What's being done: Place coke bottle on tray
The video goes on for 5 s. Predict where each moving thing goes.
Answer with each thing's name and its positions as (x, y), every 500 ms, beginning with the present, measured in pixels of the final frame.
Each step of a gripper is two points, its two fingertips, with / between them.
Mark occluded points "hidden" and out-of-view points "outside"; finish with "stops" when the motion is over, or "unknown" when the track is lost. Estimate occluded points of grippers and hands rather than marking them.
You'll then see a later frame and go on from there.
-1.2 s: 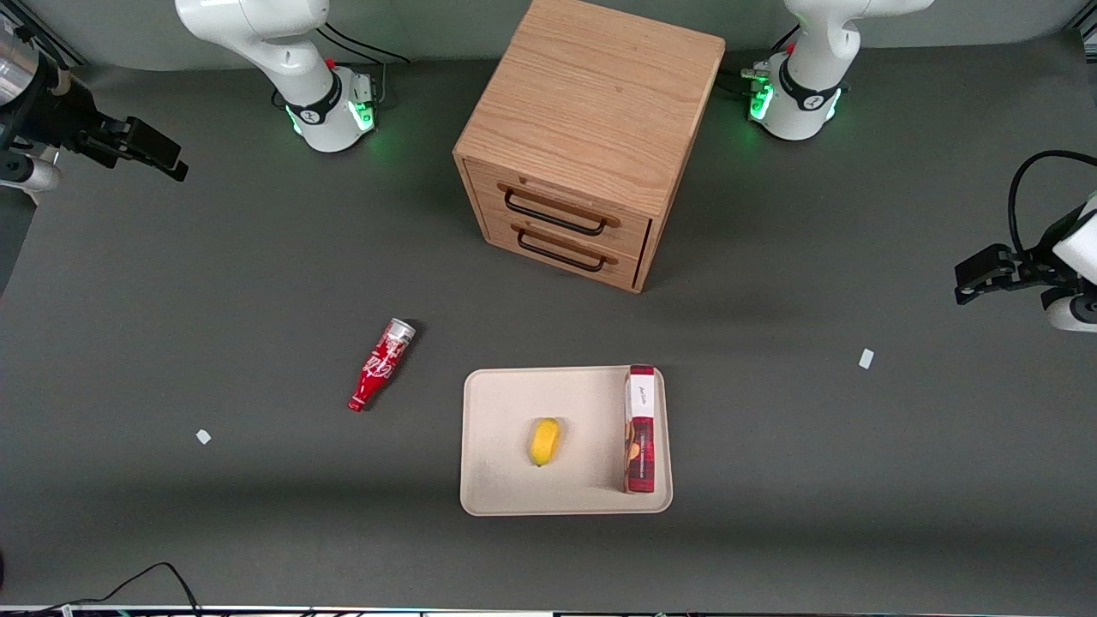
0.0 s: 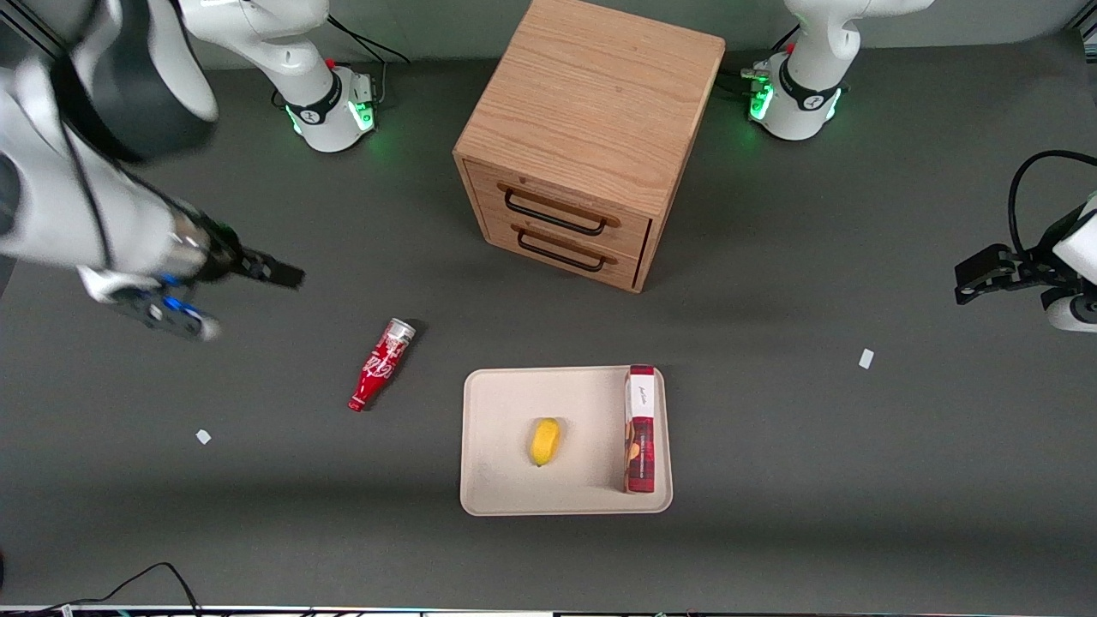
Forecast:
red coke bottle: (382, 363) (382, 363) (382, 363) (381, 363) (358, 359) (322, 355) (346, 379) (453, 428) (483, 440) (494, 443) (499, 444)
gripper: (246, 258)/(299, 277) (332, 329)/(371, 354) (363, 344)/(395, 371) (378, 349)/(399, 364) (374, 351)/(395, 365) (302, 334)/(332, 342) (343, 359)/(377, 360) (459, 420)/(485, 425) (482, 429)/(505, 435) (472, 428)/(510, 437) (470, 427)/(510, 437)

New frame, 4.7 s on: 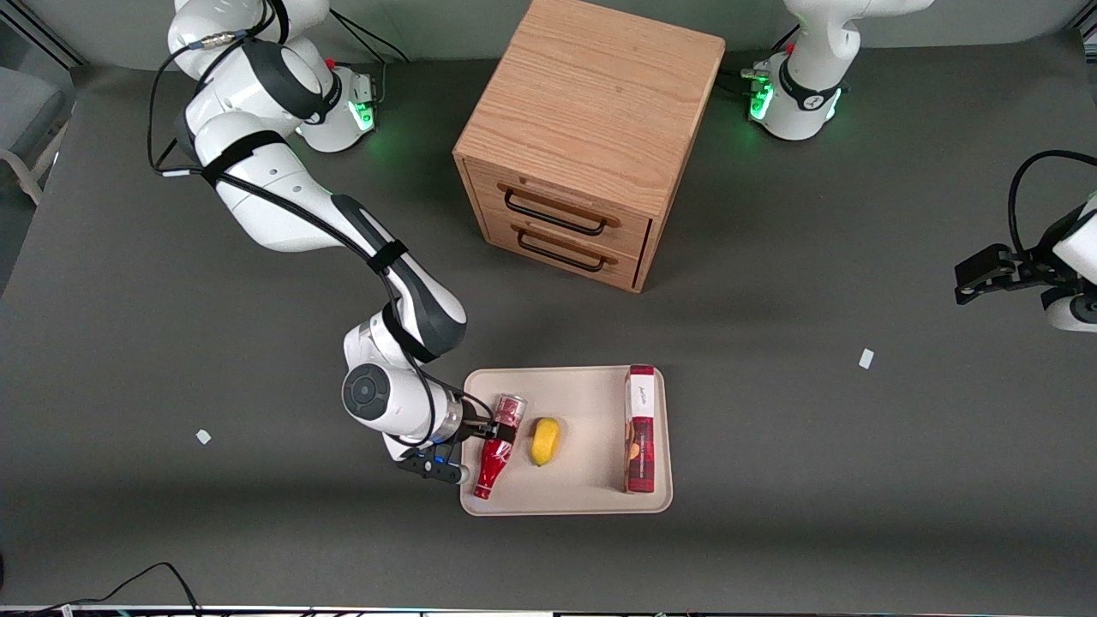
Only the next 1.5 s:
gripper: (470, 427)/(510, 437) (468, 430)/(509, 439) (383, 389)/(437, 399) (187, 268)/(253, 286)

